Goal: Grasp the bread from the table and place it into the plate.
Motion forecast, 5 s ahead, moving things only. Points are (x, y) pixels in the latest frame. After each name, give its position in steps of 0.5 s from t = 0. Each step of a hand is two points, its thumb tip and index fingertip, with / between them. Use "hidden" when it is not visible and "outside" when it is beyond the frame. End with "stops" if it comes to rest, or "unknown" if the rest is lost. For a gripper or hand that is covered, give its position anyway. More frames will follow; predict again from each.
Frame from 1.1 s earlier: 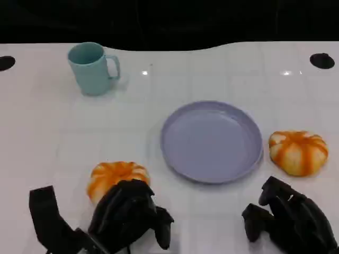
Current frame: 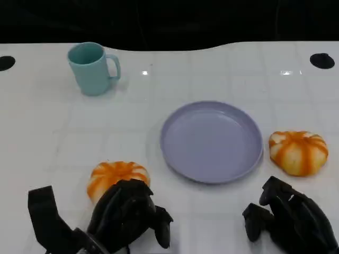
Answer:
orange striped bread: (119, 186) (119, 186) (119, 186) (119, 187) (116, 180) (114, 173) (112, 165) (111, 156) (131, 146) (166, 135) (201, 124)
hand on the left: (165, 247)/(150, 200) (165, 231)/(165, 194) (145, 226)/(167, 160) (131, 225)/(153, 142) (125, 216)/(143, 151) (120, 204)/(134, 156) (122, 187)/(131, 152) (124, 169)/(127, 147) (147, 156)/(147, 138) (184, 145)/(182, 127) (221, 134)/(217, 116)

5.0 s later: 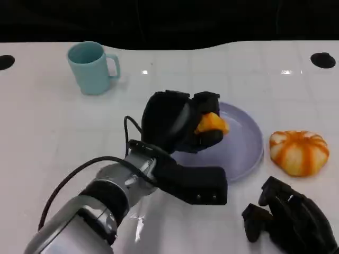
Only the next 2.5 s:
orange striped bread: (201, 124) (201, 138) (200, 152) stops
hand on the left: (221, 134)/(217, 116) (211, 141)/(221, 109) (202, 148)/(225, 102) (190, 145)/(207, 118) (172, 188)/(172, 164) (169, 230)/(156, 192)

